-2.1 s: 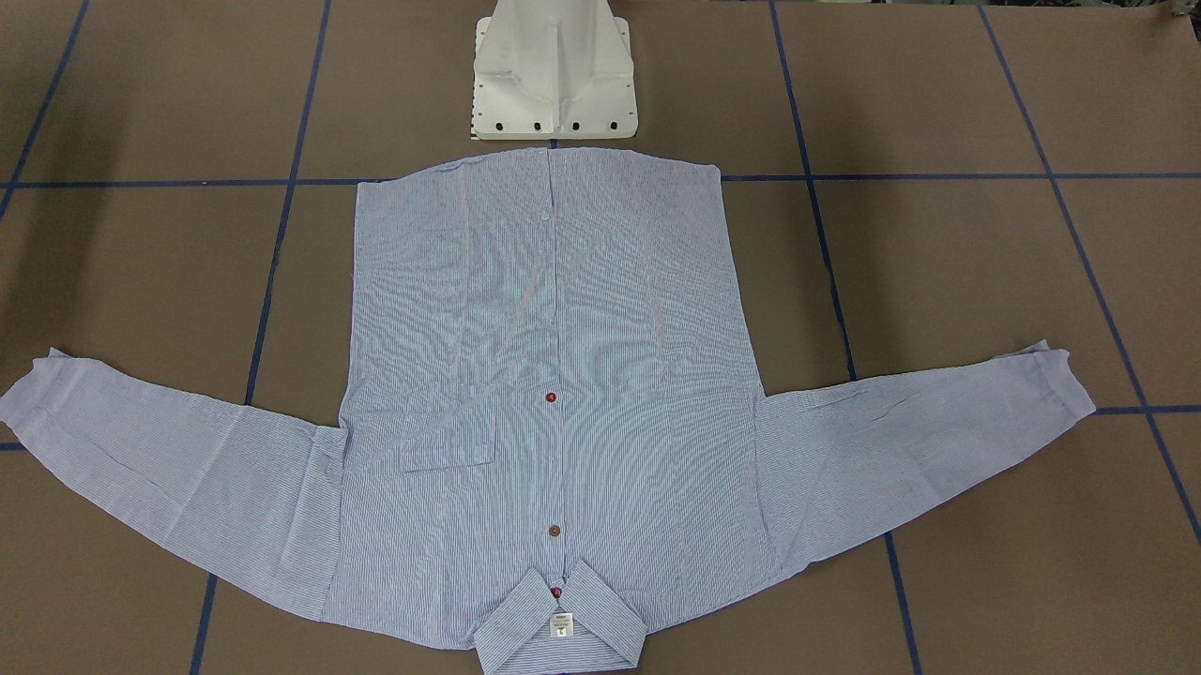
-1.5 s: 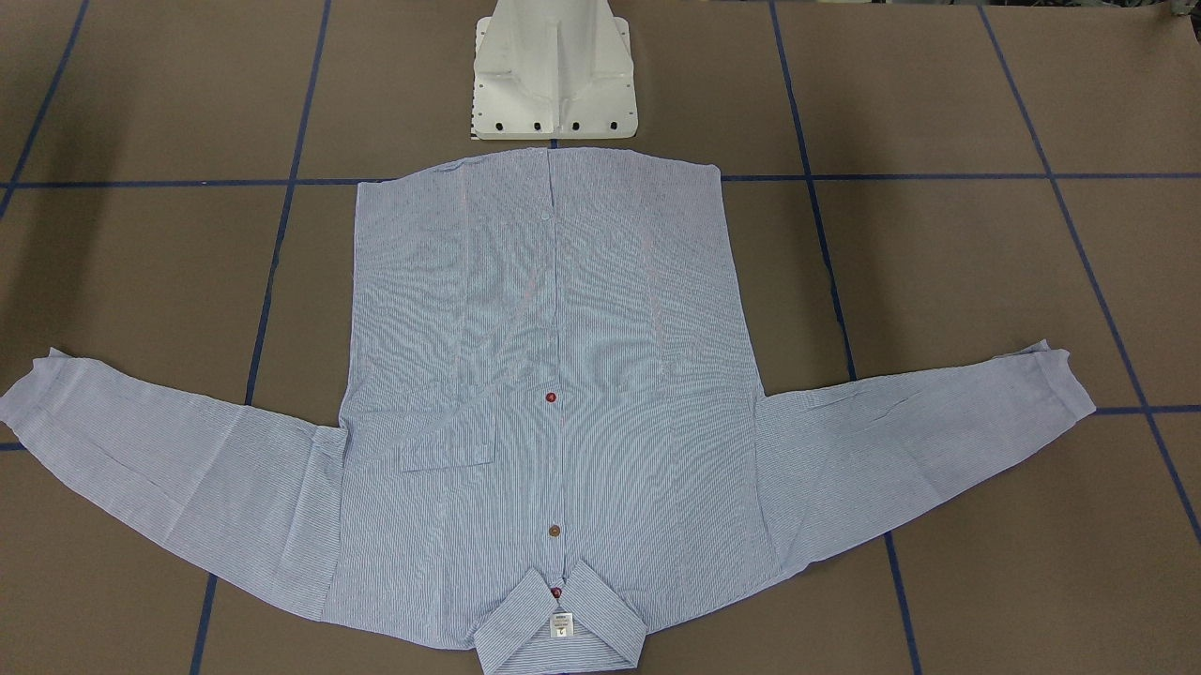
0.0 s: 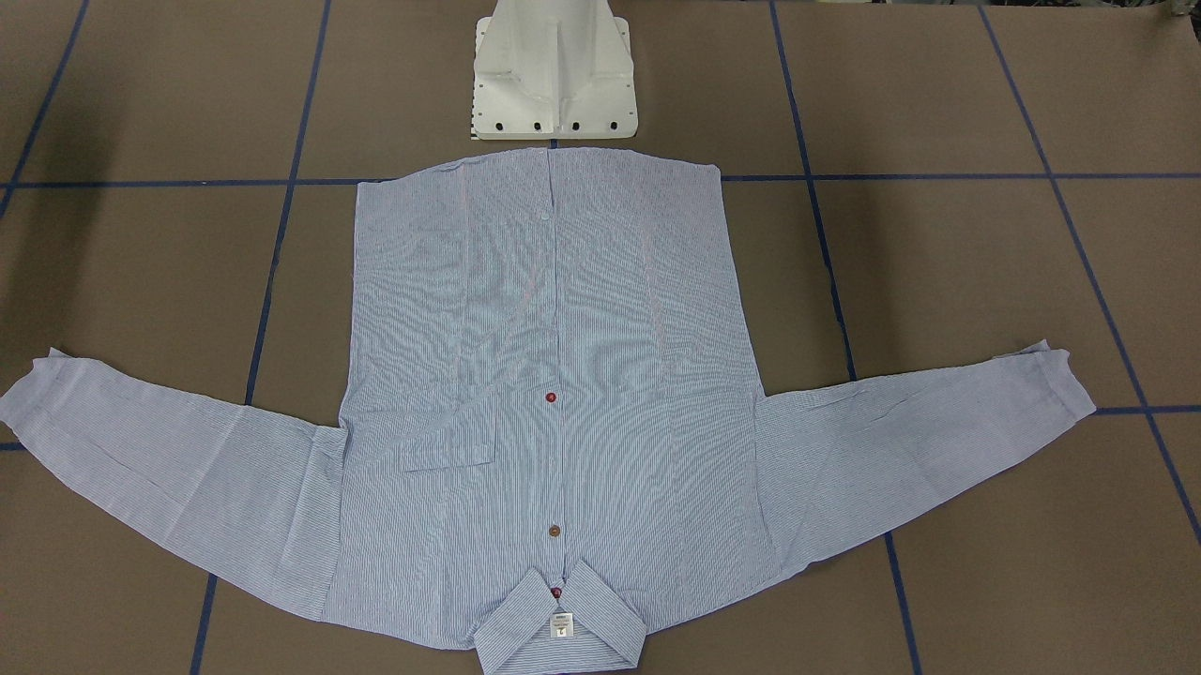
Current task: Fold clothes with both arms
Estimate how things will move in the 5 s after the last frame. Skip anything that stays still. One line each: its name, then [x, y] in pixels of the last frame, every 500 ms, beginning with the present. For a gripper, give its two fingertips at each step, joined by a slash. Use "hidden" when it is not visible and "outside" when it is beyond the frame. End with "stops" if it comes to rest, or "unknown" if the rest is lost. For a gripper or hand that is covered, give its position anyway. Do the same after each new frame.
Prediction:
robot's right gripper: outside outside [29, 340]/outside [77, 335]/[2, 351] [74, 340]/[7, 356] [76, 344]/[16, 359] [78, 352]/[24, 366] [56, 363]/[32, 369] [20, 371]/[20, 371] [36, 379]/[17, 382] [44, 372]/outside

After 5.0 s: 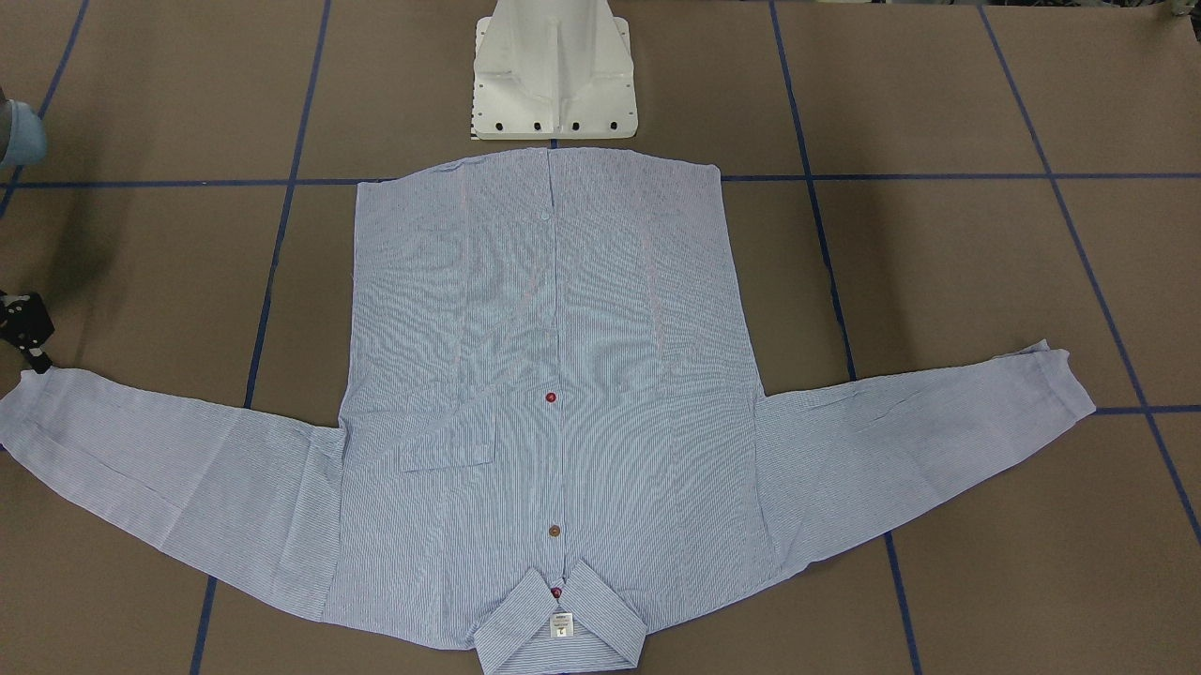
light blue striped shirt: [550, 416] [550, 416] [550, 416] [550, 416] [550, 416] [550, 416] [550, 416] [550, 416] [556, 416] [575, 414] [595, 413]
robot's right gripper: [45, 372]/outside [33, 373]/[3, 378] [37, 372]/[4, 380] [48, 371]/[13, 381] [55, 368]/[8, 381] [52, 369]/[8, 380] [43, 374]/[24, 379] [33, 375]/[32, 375] [65, 379]/[64, 379] [271, 423]/[270, 424] [517, 440]/[516, 440]

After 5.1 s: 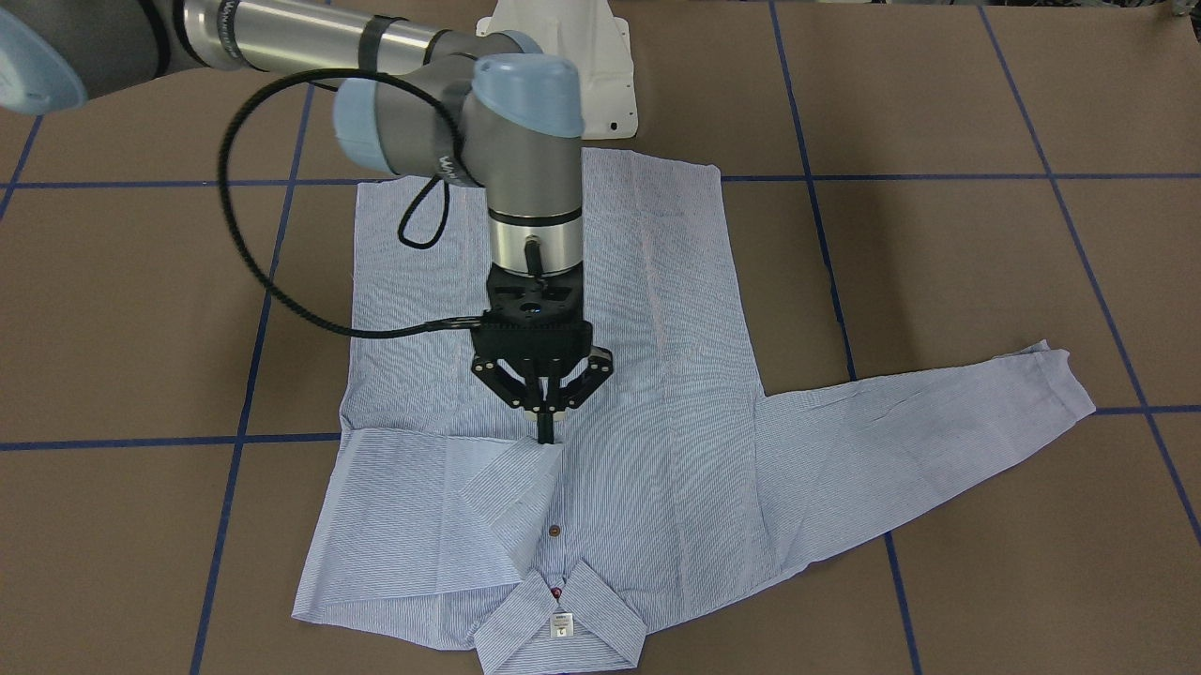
robot's left gripper: outside outside outside outside outside/[1184, 282] [1182, 363]/[1101, 355] [1117, 366]/[1048, 357] [1073, 357]/[1013, 348] [1058, 361]/[1020, 355] [1043, 363]/[1025, 360] [1001, 363]/[998, 362]
robot's right gripper: [550, 440]/[549, 440] [663, 428]/[661, 428] [758, 411]/[696, 401] [606, 439]/[522, 436] [329, 366]/[240, 383] [145, 302]/[56, 327] [107, 287]/[20, 313] stops

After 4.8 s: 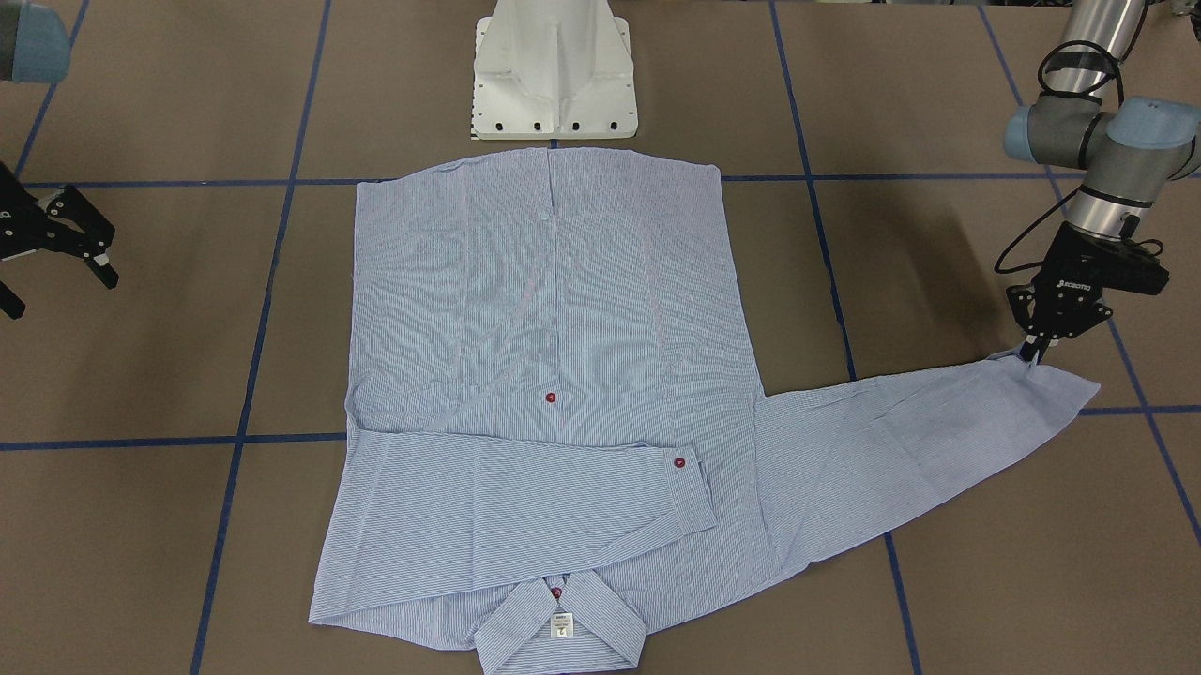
light blue striped shirt: [604, 411] [588, 410] [572, 409] [562, 407] stops
robot's left gripper: [1017, 359]/[1013, 358] [947, 387]/[943, 386] [789, 422]/[785, 422] [628, 457]/[623, 457] [538, 440]/[534, 440] [479, 417]/[474, 417] [478, 401]/[418, 399] [541, 355]/[462, 345] [693, 242]/[620, 219] [731, 206]/[665, 191] [734, 168]/[678, 167]
robot's right gripper: [113, 287]/[26, 315] [111, 289]/[24, 316] [111, 291]/[24, 318] [112, 294]/[25, 321] [113, 295]/[26, 322] [113, 295]/[26, 322] [113, 297]/[27, 323] [153, 297]/[75, 319] [255, 234]/[192, 254] [337, 173]/[271, 177] [367, 152]/[303, 155]

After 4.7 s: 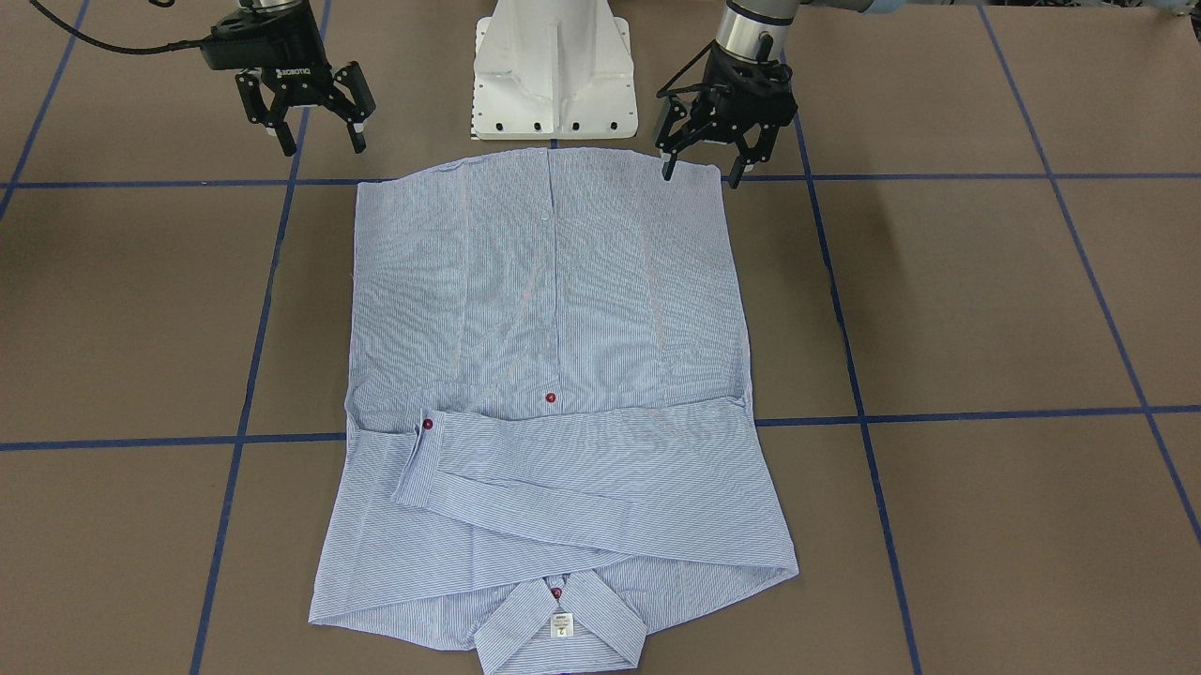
robot's left gripper: [729, 190]/[668, 181] [737, 166]/[683, 168] [729, 172]/[694, 175] [724, 169]/[694, 171] [722, 172]/[695, 173] [713, 173]/[700, 174] [703, 167]/[702, 167] stops
robot's right gripper: [358, 155]/[293, 158] [369, 153]/[305, 156] [372, 153]/[308, 156] [373, 153]/[310, 156] [373, 153]/[310, 156] [373, 153]/[309, 157] [376, 160]/[314, 164] [370, 184]/[312, 189] [348, 193]/[297, 193] [357, 183]/[326, 183] [368, 180]/[340, 181]

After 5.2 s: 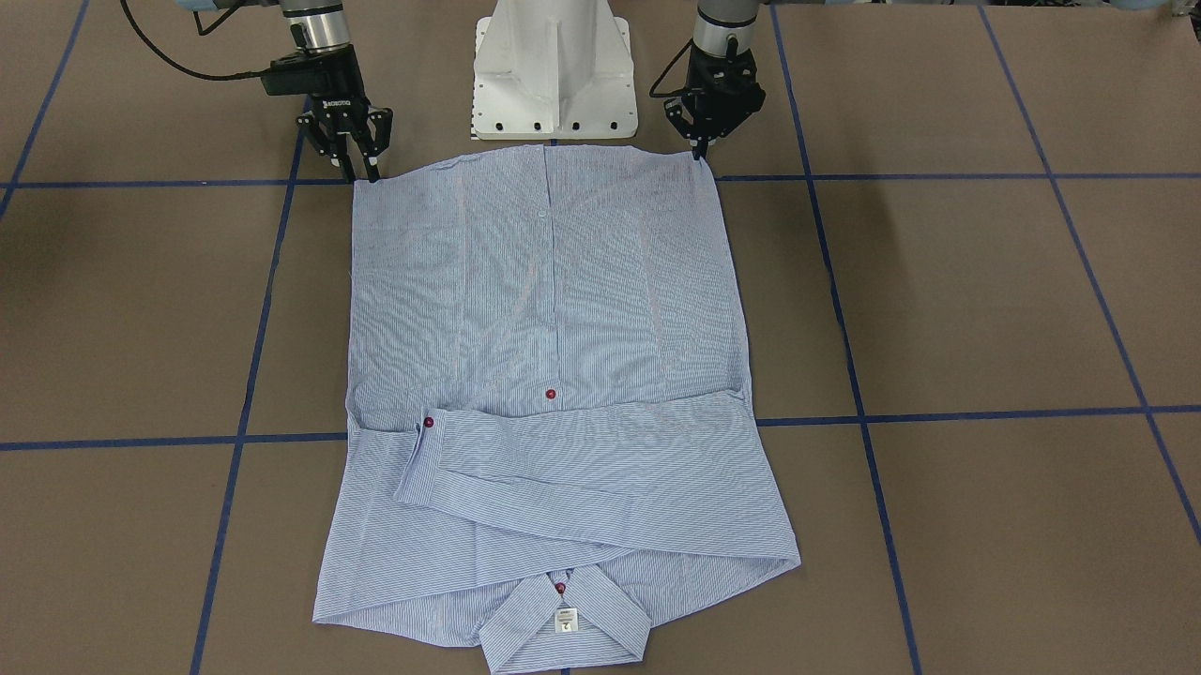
light blue striped shirt: [554, 401] [554, 401] [554, 400] [553, 385] [549, 329] [545, 272] [546, 290] [549, 331] [551, 372] [553, 383] [556, 384]
robot's left gripper: [698, 159]/[697, 159] [698, 159]/[697, 159] [697, 159]/[696, 159] [691, 156]/[690, 156] [673, 100]/[672, 100] outside [716, 102]/[715, 102] [749, 301]/[747, 301] [753, 381]/[752, 381] [771, 418]/[769, 417] [814, 429]/[766, 416]
robot's right gripper: [375, 183]/[350, 184] [372, 187]/[352, 188] [366, 191]/[353, 192] [364, 195]/[363, 195] [357, 136]/[356, 136] [320, 21]/[319, 21] [344, 120]/[343, 120] [332, 294]/[330, 294] [288, 411]/[286, 411] [331, 481]/[327, 480] [375, 483]/[312, 481]

